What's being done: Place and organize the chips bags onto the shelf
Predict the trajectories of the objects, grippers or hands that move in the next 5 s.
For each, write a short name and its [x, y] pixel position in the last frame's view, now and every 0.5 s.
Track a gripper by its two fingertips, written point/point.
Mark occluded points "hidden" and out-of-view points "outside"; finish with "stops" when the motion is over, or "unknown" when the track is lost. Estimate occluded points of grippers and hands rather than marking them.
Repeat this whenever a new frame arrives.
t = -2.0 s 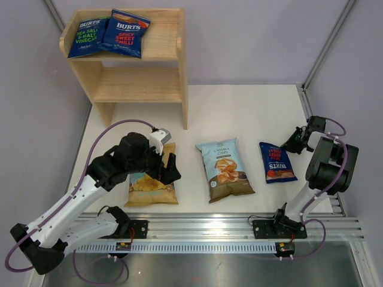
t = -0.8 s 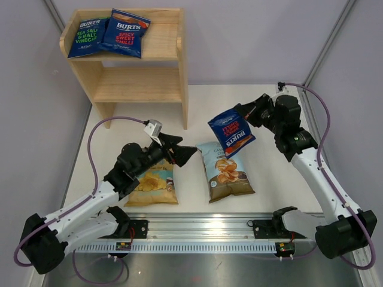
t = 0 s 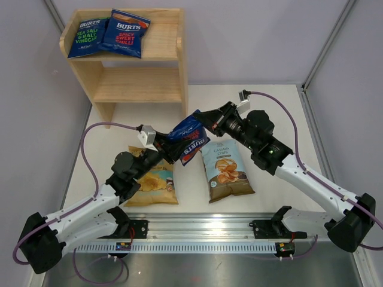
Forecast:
blue Burts spicy sweet chilli bag: [189, 138] [195, 144] [204, 151] [207, 147] [213, 135] [214, 104] [200, 97] [190, 97] [190, 98] [158, 74] [144, 42]
robot's left gripper: [187, 134]/[191, 139] [193, 142]/[194, 146] [204, 146]/[203, 148] [208, 145]/[207, 147] [197, 124]/[194, 132] [175, 121]/[176, 131] [177, 110]/[174, 122] [176, 105]/[175, 112] [178, 107]/[178, 109] [153, 89]/[155, 89] [125, 48]/[128, 45]
robot's right gripper: [195, 115]/[195, 115] [221, 116]/[232, 113] [217, 159]/[221, 145] [211, 146]/[212, 144] [214, 131]/[214, 131] [221, 101]/[221, 101] [202, 95]/[202, 95] [197, 96]/[197, 96] [199, 95]/[199, 97] [234, 98]/[243, 103] [261, 107]/[271, 111]

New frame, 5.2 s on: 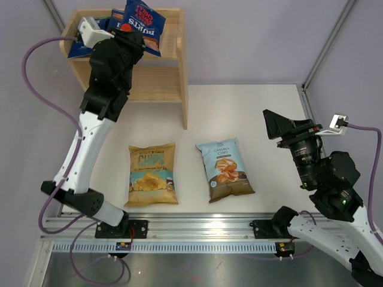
blue Burts spicy sweet chilli bag: [142, 27] [156, 30] [160, 30] [159, 31] stops
robot's left gripper: [136, 36]/[139, 32] [151, 38]/[154, 35] [156, 38]/[162, 31] [149, 45]/[163, 34] [148, 51]/[164, 43] [143, 52]/[160, 45] [130, 54]/[153, 45] [110, 113]/[134, 108] [102, 159]/[125, 154] [96, 164]/[119, 158] [99, 161]/[121, 156]
robot's right gripper: [265, 109]/[276, 114] [276, 113]/[285, 117] [276, 116]/[285, 119] [279, 117]/[288, 120] [278, 117]/[287, 121] [278, 117]/[287, 121] [262, 116]/[277, 119] [211, 139]/[231, 134] [177, 155]/[192, 154] [164, 152]/[177, 155] [161, 155]/[169, 159]

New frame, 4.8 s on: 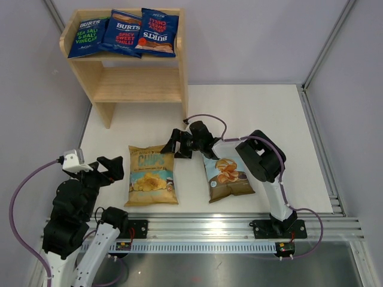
yellow kettle cooked chips bag: [152, 175] [162, 164] [172, 153] [182, 138] [192, 115] [187, 100] [171, 100] [176, 105] [172, 112] [173, 111] [166, 124]
robot's left gripper: [98, 162]/[121, 156] [99, 161]/[121, 156] [101, 160]/[124, 155] [121, 153]/[139, 148] [158, 145]/[164, 144] [163, 132]/[162, 140] [167, 125]/[165, 138] [171, 122]/[168, 131] [158, 121]/[154, 137] [162, 117]/[162, 123] [155, 129]/[156, 132]
robot's right gripper: [162, 152]/[174, 156] [164, 157]/[165, 158] [170, 147]/[170, 147] [196, 127]/[196, 127] [209, 107]/[209, 107] [203, 86]/[203, 86] [193, 88]/[193, 88] [204, 97]/[204, 97] [204, 107]/[204, 107] [199, 111]/[199, 111] [213, 113]/[219, 118]

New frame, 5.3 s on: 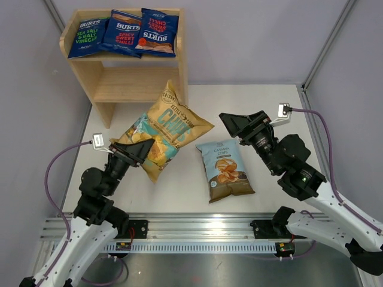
yellow kettle cooked chips bag: [163, 132] [142, 134] [128, 111] [120, 93] [120, 83] [117, 81] [116, 82] [115, 81] stops
robot's left gripper: [149, 139]/[152, 138] [125, 148]/[130, 142] [115, 124]/[119, 115] [110, 104]/[112, 96] [108, 88]/[110, 77] [107, 90]/[109, 77] [103, 99]/[108, 82] [103, 96]/[106, 86] [103, 93]/[105, 83] [97, 101]/[101, 81] [91, 107]/[97, 86]
robot's right gripper: [222, 113]/[230, 118] [233, 112]/[241, 117] [246, 116]/[254, 121] [253, 119]/[261, 122] [244, 125]/[252, 128] [240, 127]/[249, 131] [239, 128]/[248, 131] [239, 128]/[248, 131] [239, 128]/[248, 131] [233, 127]/[247, 130] [228, 127]/[246, 131]

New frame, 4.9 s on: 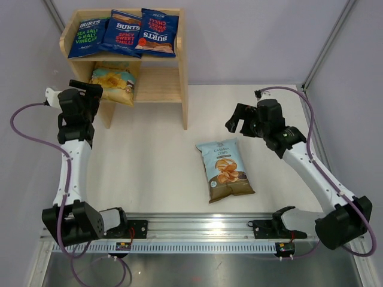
light blue and brown cassava chips bag: [225, 170] [225, 170] [224, 171] [223, 173] [224, 163] [227, 147] [230, 134] [231, 133] [231, 136] [228, 141] [224, 147]
robot's left gripper: [92, 106]/[98, 85] [115, 114]/[129, 102] [152, 132]/[167, 128] [157, 138]/[170, 136] [160, 143]/[174, 141] [177, 159]/[188, 157] [201, 153]/[206, 155] [218, 151]/[220, 150] [219, 153]/[220, 152] [214, 154]/[213, 156] [207, 165]/[204, 169]
robot's right gripper: [227, 125]/[245, 128] [230, 134]/[243, 140] [224, 146]/[234, 154] [219, 156]/[222, 160] [224, 145]/[226, 148] [236, 127]/[237, 130] [244, 117]/[243, 120] [245, 116]/[244, 119] [248, 114]/[246, 124] [242, 120]/[250, 128] [234, 140]/[240, 136]

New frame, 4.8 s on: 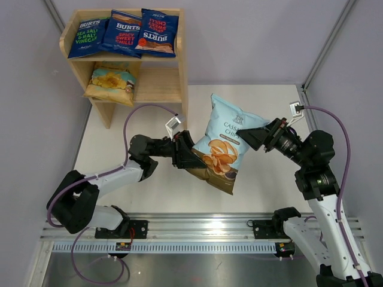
light blue and brown cassava chips bag: [226, 144] [224, 148] [232, 137] [236, 126] [241, 118] [242, 113] [246, 111] [246, 113] [227, 126] [192, 132] [164, 133]
robot's left gripper: [210, 161]/[207, 165] [205, 167]/[201, 171] [208, 157]/[205, 162] [205, 133]/[206, 146] [198, 127]/[201, 136] [210, 122]/[211, 132] [225, 115]/[227, 124] [227, 119]/[228, 122] [211, 135]/[212, 138] [179, 145]/[181, 147] [152, 145]/[156, 146]
robot's right gripper: [238, 131]/[246, 130] [233, 144]/[236, 139] [239, 133]/[239, 131] [250, 120]/[250, 121] [258, 113]/[257, 116] [262, 108]/[260, 110] [267, 108]/[264, 111] [267, 113]/[264, 115] [254, 121]/[253, 127] [250, 126]/[253, 133] [254, 127]/[260, 134]

